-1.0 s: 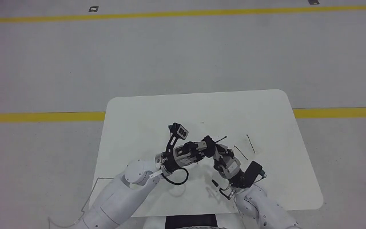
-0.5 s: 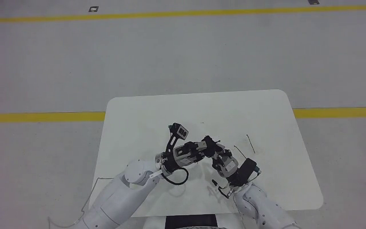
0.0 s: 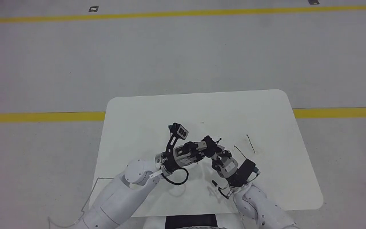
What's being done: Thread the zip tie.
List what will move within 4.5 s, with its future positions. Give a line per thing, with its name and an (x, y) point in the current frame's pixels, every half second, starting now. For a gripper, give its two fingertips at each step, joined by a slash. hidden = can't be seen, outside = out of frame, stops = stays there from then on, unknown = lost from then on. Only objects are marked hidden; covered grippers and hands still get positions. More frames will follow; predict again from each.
right gripper: (212, 149)/(215, 146) (205, 155)/(218, 144) (208, 154)/(217, 145) (211, 152)/(216, 147) (213, 151)/(216, 148) (212, 152)/(215, 149) (215, 153)/(221, 148) (225, 153)/(239, 145) (247, 152)/(268, 142) (261, 147)/(282, 140)

